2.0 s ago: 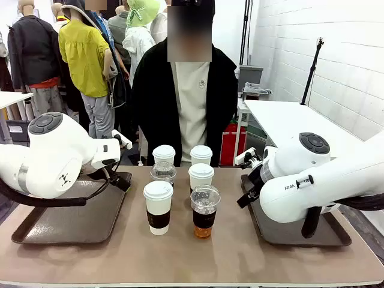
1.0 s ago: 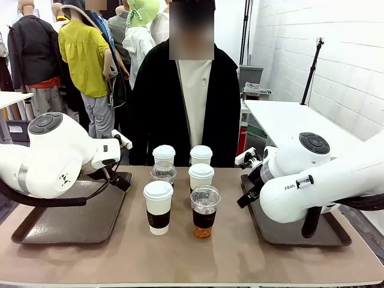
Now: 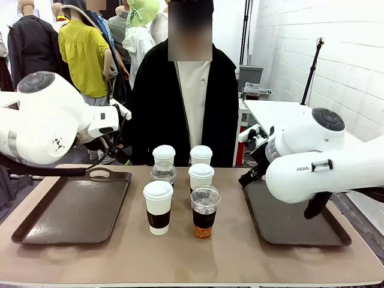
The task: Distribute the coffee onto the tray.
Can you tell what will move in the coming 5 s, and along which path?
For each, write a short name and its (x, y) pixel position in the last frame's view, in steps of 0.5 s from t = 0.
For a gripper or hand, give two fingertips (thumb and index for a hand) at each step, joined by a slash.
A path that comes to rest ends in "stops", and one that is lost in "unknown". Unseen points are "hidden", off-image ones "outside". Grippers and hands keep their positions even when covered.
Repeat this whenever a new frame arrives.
white lidded paper cup with dark sleeve: (200, 167) (200, 167) (200, 167) (200, 167) (200, 167) (200, 167) (200, 167) (200, 167) (201, 166) (198, 155) (185, 127)
hand on the left: outside outside outside outside outside outside (152, 162)/(147, 165) (153, 161)/(149, 165) (154, 160)/(150, 164) (160, 150)/(157, 155) (178, 119)/(179, 129)
hand on the right: outside outside outside outside outside outside (229, 155)/(232, 161) (217, 151)/(217, 160) (208, 148)/(205, 159) (206, 142)/(201, 152) (195, 117)/(188, 123)
robot's left gripper: (131, 165)/(112, 152) (131, 158)/(113, 144) (131, 160)/(117, 145) (118, 146)/(105, 132) (116, 139)/(102, 126) stops
robot's right gripper: (259, 172)/(241, 183) (260, 156)/(241, 168) (257, 153)/(242, 164) (266, 143)/(251, 155) (269, 141)/(254, 152) stops

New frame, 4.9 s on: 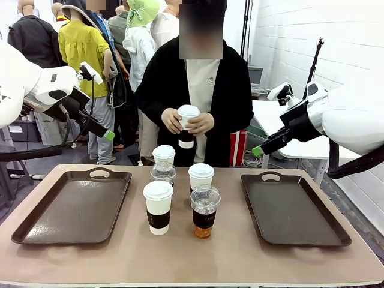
white lidded paper cup with dark sleeve: (188, 127) (175, 130) (155, 133) (115, 142) (85, 160) (73, 168) stops
hand on the left: (181, 118)/(181, 128) (170, 123)/(171, 133) (149, 127)/(151, 137) (111, 138)/(105, 145) (93, 159)/(73, 160) (86, 168)/(59, 167) (137, 161)/(127, 163) (157, 164)/(153, 167) (157, 166)/(152, 168) stops
hand on the right: (195, 116)/(188, 121) (193, 122)/(188, 131) (201, 138)/(203, 147) (219, 163)/(227, 169) (227, 165)/(233, 169) outside outside outside outside outside outside
robot's right gripper: (269, 141)/(254, 152) (267, 142)/(254, 154) (261, 149)/(258, 164) (248, 151)/(249, 167) (243, 164)/(243, 180) (244, 165)/(245, 181) (242, 170)/(244, 186) (238, 178)/(241, 196) (236, 194)/(239, 211) (234, 195)/(237, 212) (233, 196)/(236, 213)

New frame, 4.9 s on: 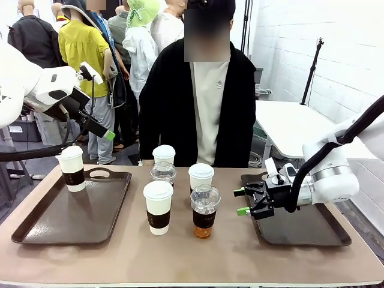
white lidded paper cup with dark sleeve: (164, 166) (164, 166) (164, 166) (164, 166) (164, 166) (150, 156) (111, 161) (74, 174) (59, 184) (54, 188) (54, 188)
clear plastic cup of iced coffee: (205, 211) (205, 211) (205, 211) (205, 211) (205, 211) (204, 211) (203, 210) (210, 206) (242, 192) (271, 181) (275, 181)
hand on the left: (154, 167)/(149, 170) (158, 152)/(152, 160) (169, 136)/(154, 142) (172, 144)/(162, 150) (173, 145)/(164, 152) (160, 135)/(149, 142) (123, 142)/(103, 146) (88, 157)/(59, 159) (71, 169)/(41, 170) (71, 169)/(34, 167) (125, 160)/(103, 161)
robot's right gripper: (234, 195)/(236, 212) (224, 201)/(227, 218) (218, 203)/(221, 219) (212, 205)/(215, 221) (206, 205)/(210, 222) (197, 208)/(201, 223) (195, 210)/(198, 221) (198, 210)/(200, 220) (235, 191)/(237, 200) (266, 182)/(267, 191) (267, 183)/(268, 191)

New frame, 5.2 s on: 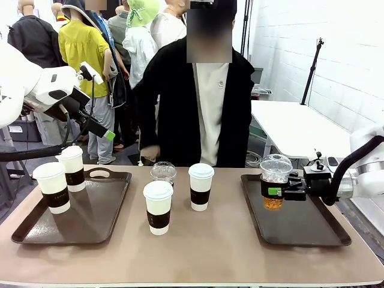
white lidded paper cup with dark sleeve: (158, 207) (158, 207) (158, 207) (158, 207) (158, 207) (158, 207) (158, 207) (146, 195) (124, 188) (98, 188) (87, 189)
clear plastic cup of iced coffee: (275, 181) (275, 172) stops
hand on the left: (156, 158)/(151, 161) outside outside outside (158, 163)/(153, 167) (151, 146)/(145, 152) (167, 171)/(151, 183) (157, 167)/(135, 179) (135, 165)/(109, 173) (111, 170)/(81, 173) (106, 167)/(75, 166)
robot's right gripper: (267, 183)/(267, 191) (269, 174)/(268, 180) (270, 175)/(267, 181) (269, 176)/(266, 182) (269, 173)/(266, 180) (272, 173)/(267, 180) (277, 175)/(271, 182) (285, 180)/(279, 187) stops

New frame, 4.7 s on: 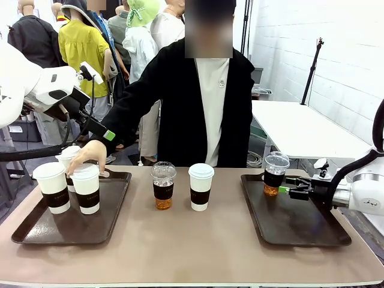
white lidded paper cup with dark sleeve: (200, 187) (200, 187) (200, 187) (200, 187) (200, 187) (200, 187) (200, 187) (200, 187) (201, 186) (196, 166) (184, 141)
hand on the left: (101, 172)/(70, 173) (109, 164)/(79, 160) (131, 162)/(109, 161) (155, 162)/(145, 164) (166, 163)/(160, 166) (157, 167)/(152, 170) (150, 169)/(145, 172) (149, 169)/(143, 172) (149, 167)/(143, 171) (163, 144)/(156, 151) (177, 120)/(169, 130)
hand on the right: outside outside outside outside outside outside outside (193, 161)/(212, 169) (195, 162)/(211, 172) (195, 142)/(203, 151) (187, 119)/(186, 125)
robot's right gripper: (285, 182)/(279, 189) (286, 183)/(280, 190) (287, 190)/(282, 198) (268, 194)/(266, 204) (249, 191)/(250, 204) (242, 194)/(245, 207) stops

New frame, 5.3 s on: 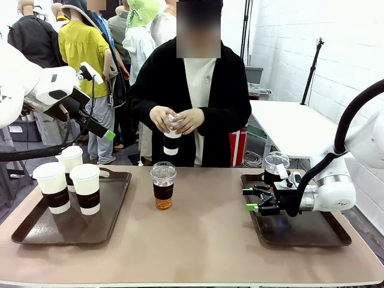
white lidded paper cup with dark sleeve: (172, 134) (154, 140) (116, 153) (106, 170) stops
hand on the left: (177, 116)/(172, 128) (157, 121)/(148, 128) (130, 136)/(104, 140) (119, 155)/(96, 154) (127, 151)/(96, 143) outside outside outside (156, 167)/(150, 170) (151, 168)/(145, 171) outside
hand on the right: (178, 114)/(173, 121) (179, 122)/(173, 136) (203, 145)/(205, 158) (209, 147)/(211, 159) (212, 149)/(214, 161) outside outside outside outside outside outside
robot's right gripper: (242, 194)/(245, 207) (234, 193)/(237, 207) (218, 190)/(218, 202) (205, 185)/(204, 196) (197, 179)/(196, 190) (189, 180)/(188, 190) (181, 182)/(181, 192) (175, 183)/(176, 194) (174, 183)/(174, 194) (171, 184)/(171, 195) (168, 181)/(168, 192)

